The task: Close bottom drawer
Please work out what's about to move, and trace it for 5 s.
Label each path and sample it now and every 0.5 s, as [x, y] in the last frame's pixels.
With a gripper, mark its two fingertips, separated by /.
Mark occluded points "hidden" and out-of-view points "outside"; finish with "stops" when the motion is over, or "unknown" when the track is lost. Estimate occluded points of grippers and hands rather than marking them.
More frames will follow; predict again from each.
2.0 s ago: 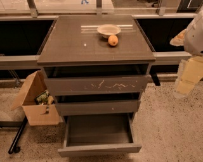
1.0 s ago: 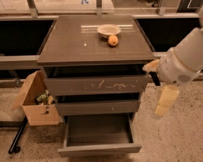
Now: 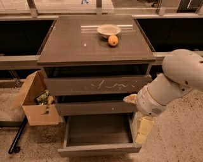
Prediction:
robot gripper with yellow fingers: [124, 100]/[137, 146] [122, 108]/[133, 150] [119, 116]/[130, 154] [118, 121]/[127, 157] [118, 126]/[128, 159] [119, 134]/[128, 161] [121, 143]/[129, 161] [119, 156]/[122, 161] [118, 159]/[119, 161] [117, 160]/[118, 161] [116, 160]/[116, 161]

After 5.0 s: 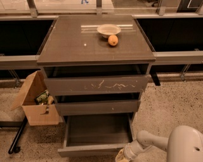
grey drawer: [100, 135] [100, 135] [100, 135] [100, 135] [99, 132] [99, 128] [99, 125] [99, 123] [98, 121] [98, 118] [98, 117]
robot gripper with yellow fingers: [116, 160]/[116, 161] [114, 158]/[115, 160] [114, 158]/[115, 160] [113, 156]/[116, 161] [112, 148]/[121, 161] [112, 141]/[122, 161] [109, 136]/[116, 158] [108, 135]/[110, 143] [107, 133]/[108, 136] [107, 130]/[108, 134] [107, 125]/[110, 139]

